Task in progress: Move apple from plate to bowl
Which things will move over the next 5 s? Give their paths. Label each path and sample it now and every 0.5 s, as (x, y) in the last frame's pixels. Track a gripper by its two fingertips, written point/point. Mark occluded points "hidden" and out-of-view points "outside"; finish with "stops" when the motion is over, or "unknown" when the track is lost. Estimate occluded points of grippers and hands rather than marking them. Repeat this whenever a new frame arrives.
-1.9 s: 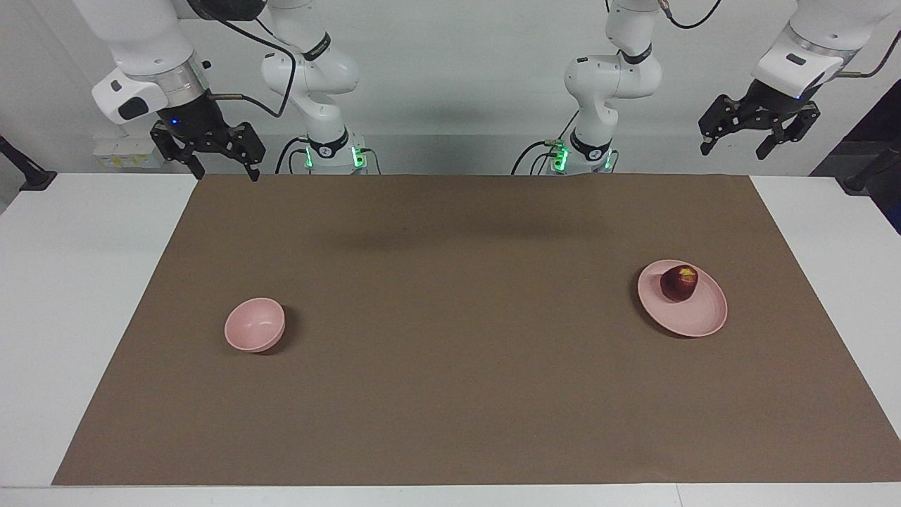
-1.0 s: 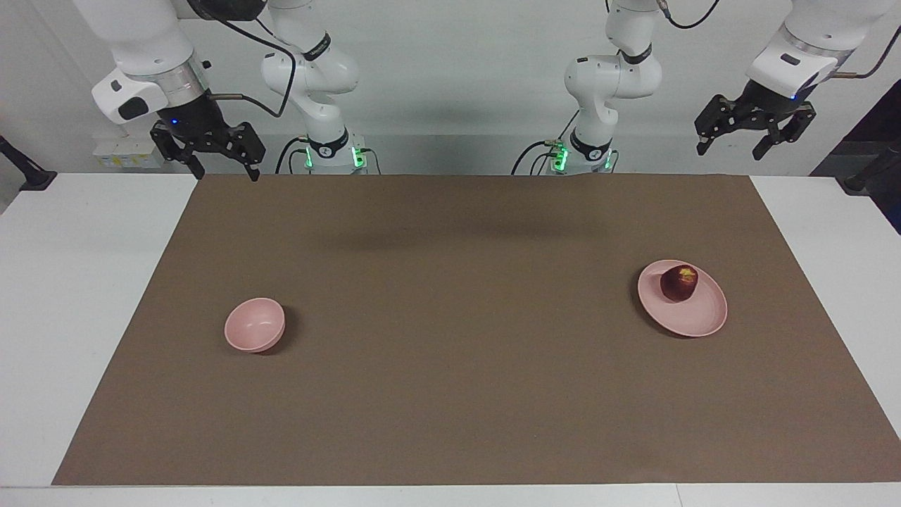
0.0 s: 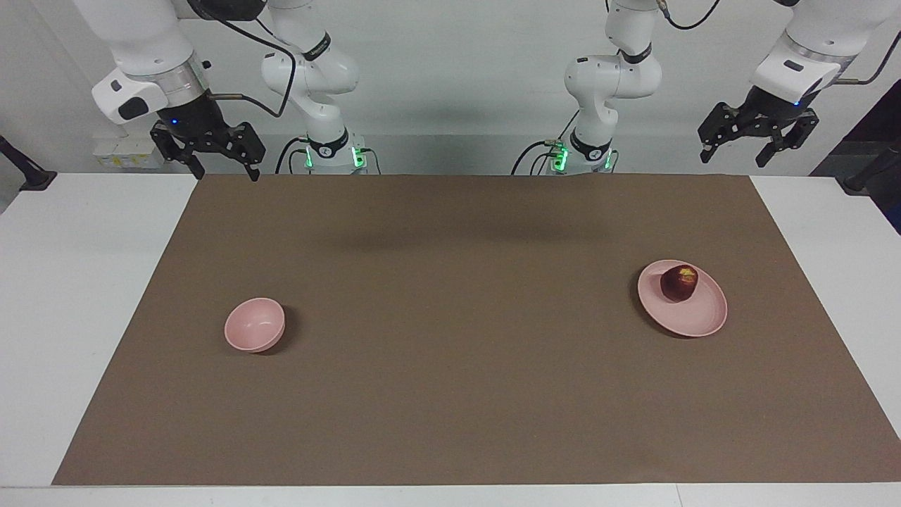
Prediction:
red apple: (679, 283) (679, 283) (679, 283) (679, 283) (679, 283) (679, 283) (681, 283) (678, 279) (645, 273) (580, 266) (537, 257)
robot's left gripper: (707, 159)/(759, 163) (703, 183)/(753, 186) (698, 224)/(744, 227) (679, 248)/(722, 251) (668, 274)/(707, 275) (664, 287)/(703, 288) (668, 287)/(698, 288) (671, 282)/(702, 284) (634, 275)/(663, 280) (569, 266)/(591, 273) (531, 256)/(545, 265)

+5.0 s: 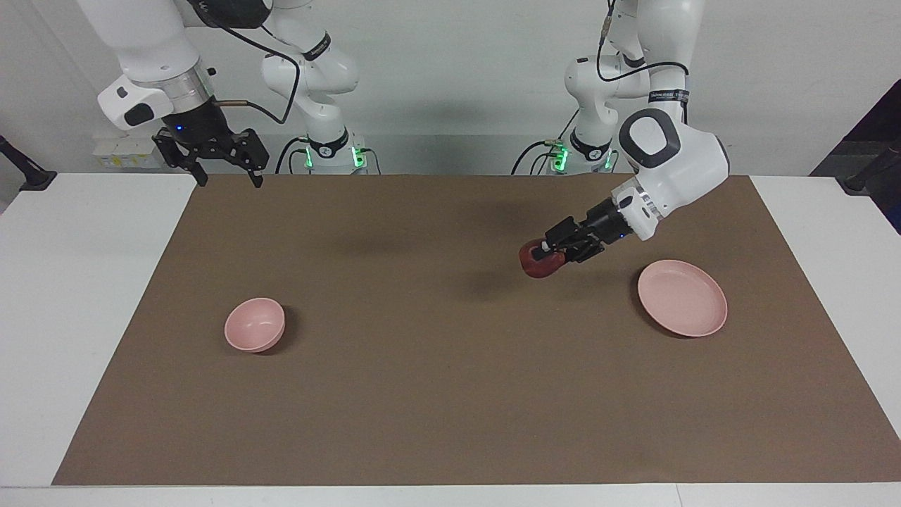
red apple: (541, 258) (497, 245) (481, 239) (477, 236) (477, 236) (477, 234) (475, 232) (474, 229) (473, 228) (467, 229) (438, 241)
robot's left gripper: (534, 258)/(549, 267) (495, 243)/(505, 255) (476, 234)/(486, 248) (475, 232)/(485, 247) (475, 231)/(485, 246) (475, 230)/(485, 245) (473, 227)/(483, 242) (470, 225)/(481, 241) (470, 225)/(480, 241) (469, 220)/(486, 241) (485, 233)/(506, 252)
robot's right gripper: (206, 182)/(257, 184) (212, 183)/(263, 184) (275, 200)/(316, 205) (349, 221)/(374, 239) (408, 225)/(421, 255) (441, 224)/(449, 257) (458, 220)/(463, 254) (469, 216)/(473, 251) (471, 219)/(474, 249) (467, 220)/(470, 250) (435, 233)/(443, 258)

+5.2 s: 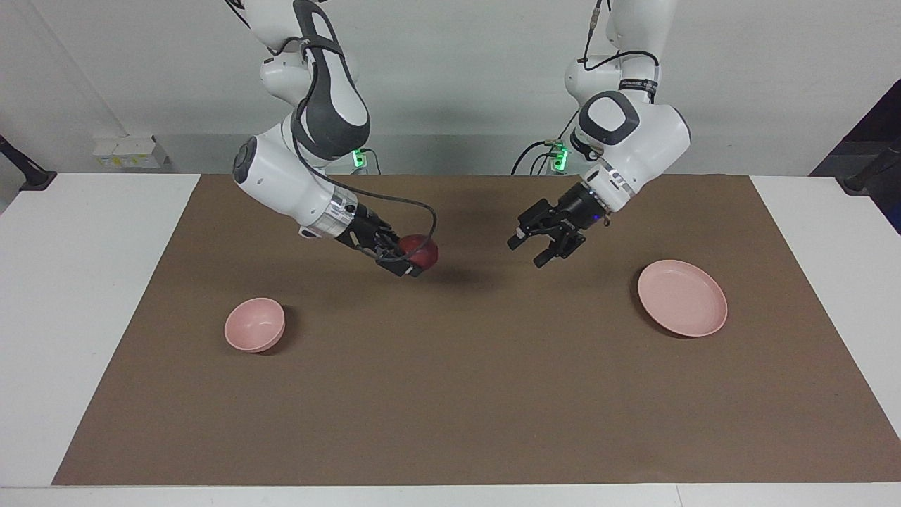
red apple: (417, 252) (360, 281) (296, 314) (254, 337) (261, 336) (243, 328) (237, 304) (253, 303) (251, 313) stops
robot's left gripper: (512, 248)/(536, 265) (555, 266)/(586, 280) (609, 252)/(649, 265) (668, 206)/(718, 216) (686, 168)/(739, 177) (688, 163)/(741, 172) (695, 158)/(748, 166) stops
robot's right gripper: (407, 250)/(418, 271) (348, 281)/(369, 294) (282, 317)/(316, 323) (233, 342)/(275, 344) (243, 342)/(282, 344) (225, 333)/(265, 337) (220, 306)/(257, 312) (235, 306)/(272, 311) (209, 294)/(254, 300) (207, 231)/(253, 236) (186, 195)/(235, 199)

